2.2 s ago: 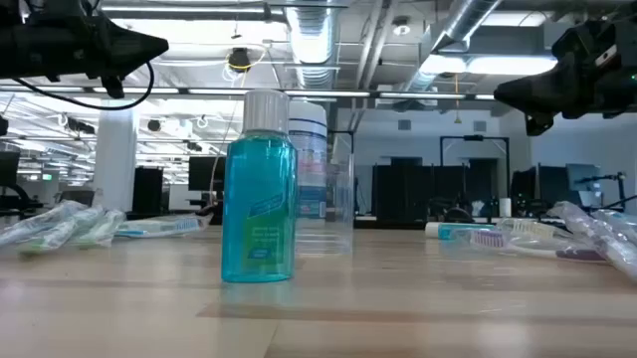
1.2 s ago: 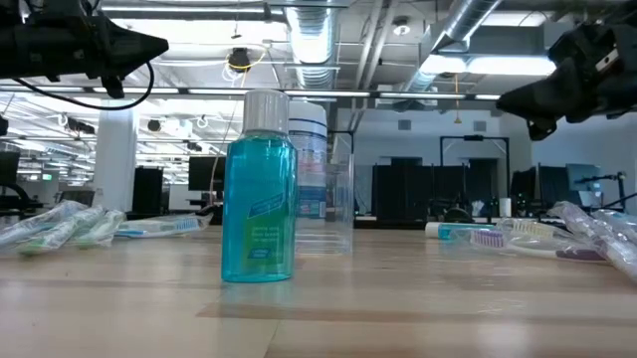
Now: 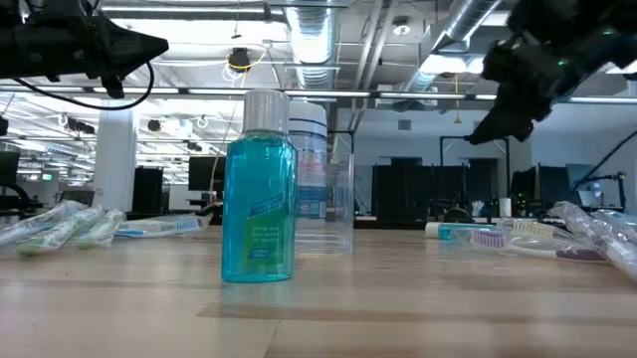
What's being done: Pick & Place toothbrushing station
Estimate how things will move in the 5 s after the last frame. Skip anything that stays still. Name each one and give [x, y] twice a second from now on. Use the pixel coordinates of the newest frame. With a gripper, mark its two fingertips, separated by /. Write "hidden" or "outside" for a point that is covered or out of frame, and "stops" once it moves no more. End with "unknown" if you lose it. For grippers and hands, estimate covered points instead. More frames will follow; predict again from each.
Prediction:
small teal mouthwash bottle with white cap: [461, 231] [461, 231] [461, 231] [461, 231] [461, 231] [461, 231] [461, 231] [461, 231] [465, 231] [460, 221] [440, 198]
robot's right gripper: [469, 144]/[469, 144] [448, 176]/[449, 178] [436, 196]/[438, 198] [436, 214]/[438, 216] [431, 211]/[434, 214] [427, 212]/[431, 215] [431, 232]/[435, 234] [431, 235]/[433, 236] [441, 237]/[440, 237] [443, 237]/[442, 237] [423, 221]/[422, 221]

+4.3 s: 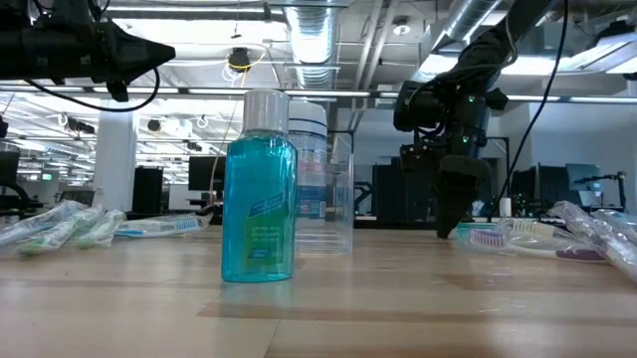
small teal mouthwash bottle with white cap: [468, 231] [448, 207] [428, 184] [398, 143] [371, 114] [368, 78] [379, 68] [375, 77] [345, 109] [333, 114] [335, 127]
robot's right gripper: [444, 238]/[442, 237] [441, 235]/[440, 235] [397, 183]/[396, 185] [361, 120]/[359, 125] [340, 78]/[337, 85] [349, 34]/[345, 42] [368, 24]/[363, 32] [368, 45]/[363, 52] [335, 68]/[332, 75] [322, 76]/[319, 82] [324, 89]/[320, 94]

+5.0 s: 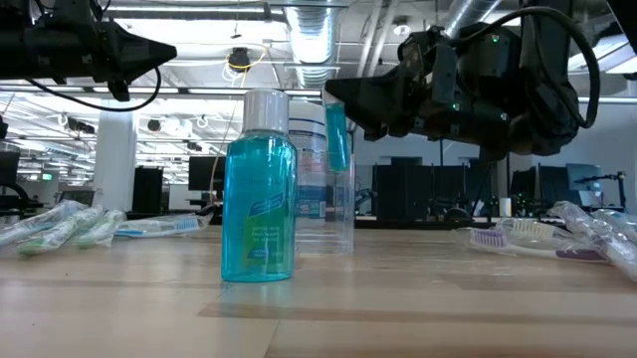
small teal mouthwash bottle with white cap: [335, 127] [336, 135] [336, 142] [328, 151] [332, 164] [329, 179] [325, 195] [323, 201] stops
robot's left gripper: [177, 54]/[177, 54] [177, 54]/[177, 54] [177, 54]/[177, 53] [177, 54]/[177, 54] [177, 54]/[177, 54] [177, 54]/[177, 54] [177, 54]/[177, 54] [177, 54]/[177, 54] [178, 54]/[178, 54] [187, 56]/[186, 55] [193, 59]/[193, 59]
robot's right gripper: [324, 89]/[320, 94] [323, 96]/[320, 101] [322, 102]/[319, 106] [312, 111]/[310, 116] [312, 124]/[310, 128] [312, 129]/[310, 133] [313, 130]/[310, 135] [313, 127]/[310, 131] [323, 116]/[318, 122] [352, 100]/[346, 108] [374, 120]/[367, 127]

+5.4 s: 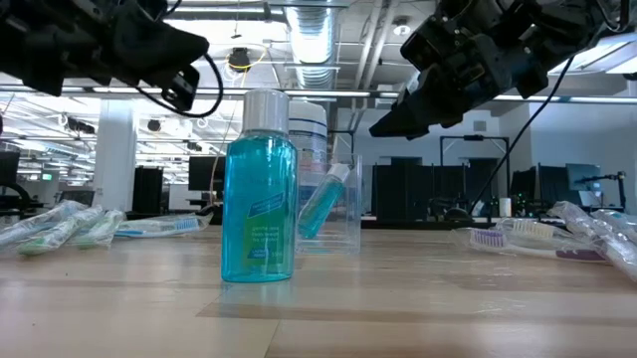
teal mouthwash bottle with green label: [260, 190] [260, 190] [260, 190] [260, 190] [260, 190] [267, 190] [276, 190] stops
robot's left gripper: [207, 44]/[206, 43] [216, 26]/[216, 26] [228, 50]/[227, 49] [254, 80]/[228, 52] [271, 86]/[230, 51] [289, 125]/[255, 98] [295, 119]/[260, 90] [288, 113]/[249, 82] [294, 110]/[257, 80] [316, 123]/[280, 98] [314, 135]/[285, 117]

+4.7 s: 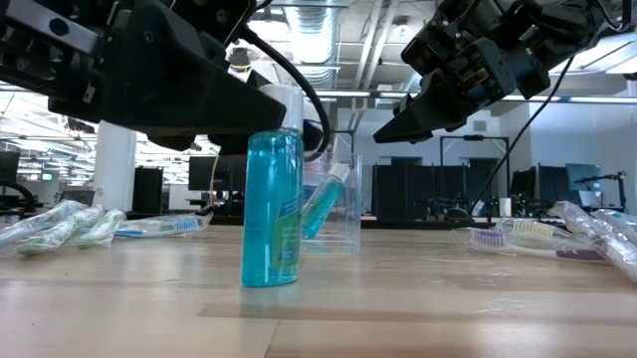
teal mouthwash bottle with green label: [274, 189] [276, 188] [277, 187] [290, 154] [306, 112] [321, 70] [326, 93] [325, 97] [318, 110] [310, 124] [310, 133]
robot's left gripper: [315, 138]/[282, 118] [314, 132]/[287, 115] [313, 125]/[292, 112] [316, 102]/[296, 86] [319, 15]/outside [337, 37]/[334, 23] [340, 71]/[340, 61] [336, 75]/[338, 67] [328, 88]/[332, 81] [318, 106]/[322, 100] [320, 112]/[323, 105]

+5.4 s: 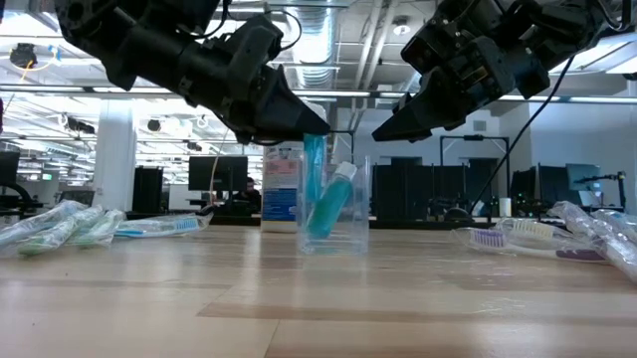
teal mouthwash bottle with green label: [314, 159] [307, 165] [307, 196] stops
robot's left gripper: [323, 137]/[327, 132] [317, 144]/[321, 139] [317, 143]/[322, 136] [318, 140]/[324, 132] [321, 108]/[324, 97] [321, 84]/[322, 69] [320, 79]/[322, 64] stops
robot's right gripper: [380, 131]/[373, 136] [380, 131]/[373, 137] [380, 131]/[373, 137] [380, 131]/[373, 137] [390, 145]/[382, 152] [437, 194]/[430, 200] [498, 178]/[488, 188] [577, 181]/[565, 190] [623, 185]/[608, 193] [627, 188]/[611, 193] outside

